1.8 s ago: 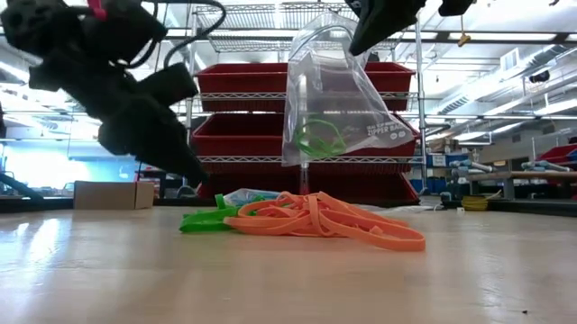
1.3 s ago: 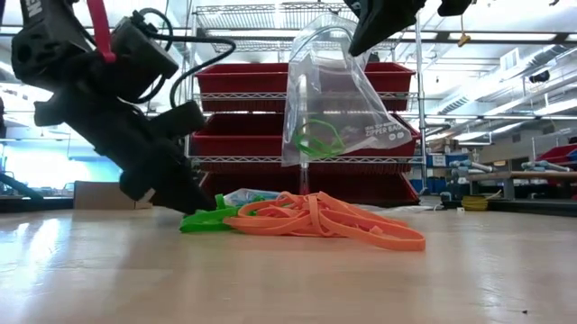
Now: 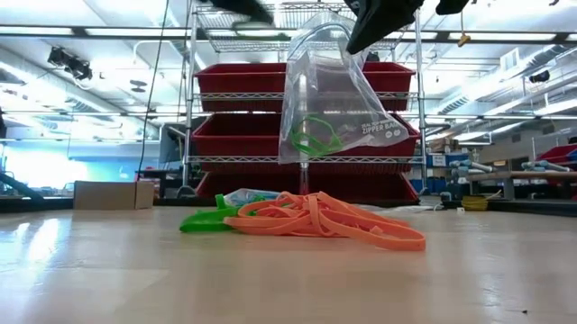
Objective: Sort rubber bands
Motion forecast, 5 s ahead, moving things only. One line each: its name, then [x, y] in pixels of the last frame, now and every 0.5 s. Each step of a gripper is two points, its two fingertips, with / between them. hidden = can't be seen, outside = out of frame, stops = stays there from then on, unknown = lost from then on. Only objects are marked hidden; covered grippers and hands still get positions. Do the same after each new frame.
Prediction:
clear zipper bag: [333, 101] [330, 99] [328, 98] [329, 97] [328, 97] [328, 97] [326, 97] [326, 96] [327, 96] [326, 96] [322, 94]
green rubber band: [316, 137] [313, 135] [311, 133] [312, 134] [310, 134] [310, 134] [308, 134] [308, 133] [309, 133] [309, 134] [303, 131]
green rubber band: [257, 25] [298, 4] [321, 46] [313, 128] [309, 143] [310, 143] [308, 143] [308, 142] [309, 142] [309, 141] [303, 139]
green rubber band: [243, 209] [243, 209] [243, 209] [243, 209] [243, 209] [243, 209] [243, 209] [243, 208] [244, 187] [249, 105] hidden
robot's left gripper: [273, 18]/[273, 18] outside [332, 29]/[332, 29] [324, 5]/[323, 5] outside [230, 112]/[219, 114] [229, 172]/[221, 175] [231, 209]/[224, 213] [241, 198]/[241, 198] [247, 66]/[247, 66] outside

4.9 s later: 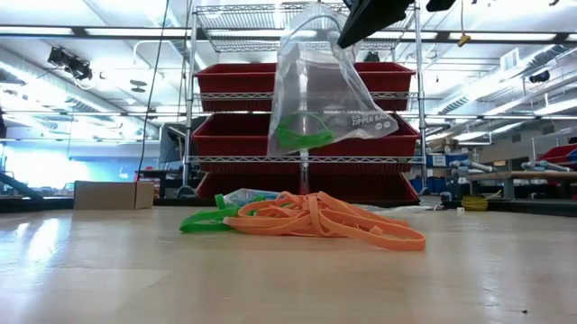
clear zipper bag: [322, 94] [323, 94] [323, 94] [325, 94] [323, 93] [319, 92] [321, 91] [330, 91] [327, 92] [331, 91] [336, 91]
green rubber band: [303, 131] [305, 131] [305, 132] [307, 132] [306, 131] [301, 130] [299, 129] [314, 131] [311, 131] [321, 132] [331, 133]
green rubber band: [303, 139] [305, 139] [305, 139] [307, 140] [306, 140] [301, 138] [299, 136] [315, 141] [311, 140] [322, 142] [332, 143]
green rubber band: hidden hidden [297, 30] [316, 124] [314, 123] [309, 121] [306, 120] [318, 121] [315, 121] [325, 121] [335, 121]
green rubber band: [243, 206] [243, 206] [243, 206] [243, 206] [243, 206] [243, 206] [240, 208] [226, 123] [221, 86] [200, 140] [180, 195]
orange rubber band: [267, 209] [267, 209] [267, 209] [267, 209] [267, 209] [267, 209] [267, 209] [248, 153] [269, 106] [251, 153] [233, 199]
robot's left gripper: outside outside [311, 15]/[310, 3] outside [241, 101]/[226, 96] [254, 180]/[248, 178] [265, 223]/[261, 225] [252, 111]/[252, 111] [248, 84]/[247, 84] [212, 208]/[212, 208] [206, 227]/[202, 228]

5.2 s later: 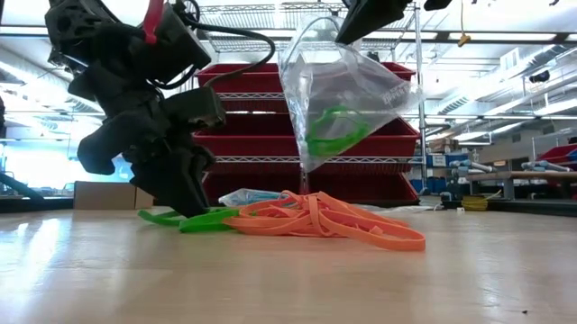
clear zipper bag: [337, 91] [332, 91] [326, 92] [326, 89] [327, 87] [327, 87] [327, 87] [326, 86] stops
green rubber band: [335, 133] [322, 132] [309, 131] [309, 128] [310, 127] [315, 127] [318, 127] [314, 126] [310, 124] stops
green rubber band: [336, 144] [323, 142] [309, 140] [309, 138] [310, 137] [315, 137] [318, 137] [315, 135] [311, 133] stops
green rubber band: [339, 121] [325, 121] [312, 121] [311, 117] [313, 115] [318, 115] [320, 115] [316, 115] [312, 114] stops
green rubber band: [171, 217] [160, 217] [149, 217] hidden hidden hidden [297, 21] [290, 33] [325, 116] stops
robot's left gripper: [203, 230]/[198, 231] [196, 227]/[187, 231] [172, 228]/[170, 228] [237, 57]/[237, 57] outside [326, 14]/[326, 13] [313, 31]/[314, 27] [291, 12]/[289, 6] [289, 32]/[287, 28] [199, 44]/[195, 38] [214, 159]/[214, 158]
robot's right gripper: [339, 44]/[339, 44] [339, 44]/[339, 44] [338, 44]/[338, 44] [338, 43]/[338, 43] [334, 39]/[334, 39] [334, 39]/[334, 39] [333, 39]/[333, 39] stops

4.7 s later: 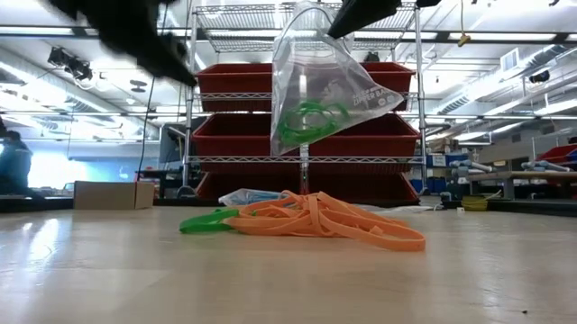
green rubber band: [307, 134] [307, 133] [307, 131] [309, 132] [305, 129] [300, 125] [305, 124] [311, 127] [308, 127] stops
green rubber band: [322, 119] [321, 117] [322, 114] [325, 114] [323, 111] [319, 107] [324, 106] stops
green rubber band: [223, 212] [223, 212] [223, 212] [218, 197] [227, 66] hidden [302, 58] [298, 111] [296, 112] stops
robot's left gripper: [199, 85]/[191, 78] [217, 182]/[215, 183] [227, 212]/[228, 219] [229, 206]/[229, 206] [252, 11]/[252, 11] outside [304, 7]/outside [269, 26]/[266, 17] [229, 70]/[219, 59] [196, 195]/[185, 193] [213, 234]/[207, 240]
robot's right gripper: [331, 37]/[331, 37] [330, 36]/[330, 36] [328, 35]/[328, 35] [329, 36]/[329, 36] [328, 33]/[328, 33] [327, 26]/[327, 26] stops

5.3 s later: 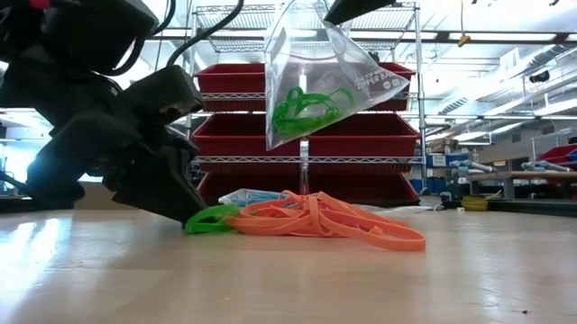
clear zipper bag: [320, 74] [318, 69] [317, 66] stops
green rubber band: [305, 116] [302, 112] [303, 109] [299, 108] [299, 107] [301, 108] [303, 108] [303, 108] [303, 107] [300, 105] [300, 104]
green rubber band: [306, 123] [302, 120] [304, 116] [300, 115] [299, 114] [302, 115] [304, 116] [304, 115] [304, 114] [301, 112] [301, 111]
green rubber band: [307, 105] [305, 101] [306, 97] [302, 96] [302, 96] [305, 97] [306, 97] [306, 96] [306, 95] stops
green rubber band: [327, 103] [324, 100] [326, 95] [324, 93] [325, 92] [327, 93] [328, 94] [329, 92] [329, 91] [326, 91] [325, 88]
green rubber band: [294, 107] [291, 104] [291, 100] [288, 99] [287, 99] [289, 100] [290, 100] [290, 99] [291, 98] stops
green rubber band: [211, 219] [243, 56] hidden [298, 102] [299, 101] [302, 102] [304, 103] [304, 102] [305, 102] [302, 101] [301, 98]
green rubber band: [216, 219] [216, 218] [216, 218] [216, 218] [216, 218] [216, 218] [220, 217] [227, 216] [228, 216] [220, 210] [204, 186]
robot's left gripper: [201, 239]/[201, 239] [234, 59]/[234, 59] outside [270, 5]/[269, 5] [273, 1]/[270, 1] [218, 12]/[211, 4] [173, 147]/[153, 137] [217, 218]/[208, 228] [222, 213]/[215, 222] [224, 219]/[220, 224] [205, 135]/[204, 135]
robot's right gripper: [327, 24]/[327, 24] [324, 20]/[324, 20] [322, 17]/[322, 17] stops

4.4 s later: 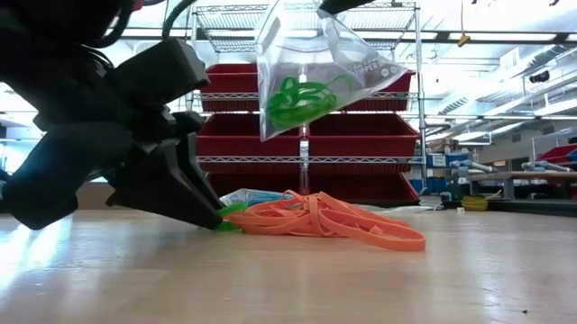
clear zipper bag: [315, 65] [315, 65] [308, 58] [303, 70] [300, 78] [306, 73] [341, 45] [385, 30] [397, 37] [391, 50] [386, 60]
green rubber band: [300, 105] [301, 105] [294, 97] [292, 112] [291, 123] [298, 118] [329, 90] [374, 72] [389, 81] [381, 95] [375, 107]
green rubber band: [301, 112] [302, 112] [295, 104] [293, 119] [292, 129] [299, 124] [331, 96] [376, 79] [390, 87] [382, 102] [376, 113]
green rubber band: [304, 94] [305, 94] [298, 86] [296, 102] [295, 114] [300, 109] [332, 81] [377, 64] [391, 73] [384, 88] [378, 100]
green rubber band: [325, 91] [326, 89] [322, 82] [317, 96] [314, 107] [321, 103] [351, 73] [398, 55] [414, 65] [407, 82] [401, 95]
green rubber band: [288, 96] [289, 96] [282, 88] [280, 105] [279, 117] [285, 113] [319, 85] [365, 69] [379, 78] [371, 92] [364, 103]
green rubber band: [302, 101] [303, 100] [296, 92] [294, 108] [293, 120] [299, 114] [331, 87] [376, 69] [390, 78] [383, 93] [377, 104]
green rubber band: [225, 216] [204, 186] hidden hidden [279, 123] [285, 120] [319, 89] [363, 72] [377, 81] [369, 95] [362, 105]
robot's left gripper: [223, 214]/[218, 222] [205, 181]/[205, 182] outside outside outside [289, 2]/outside outside [226, 75]/[210, 56] [192, 182]/[174, 171] [213, 228]/[199, 228] [210, 226]/[199, 226]
robot's right gripper: [321, 14]/[321, 14] [321, 12]/[321, 12] [316, 6]/[316, 6] [305, 18]/[305, 18] [307, 22]/[307, 22] [311, 11]/[311, 11] outside outside [397, 4]/[397, 4] [391, 10]/[391, 10] [389, 4]/[389, 4]

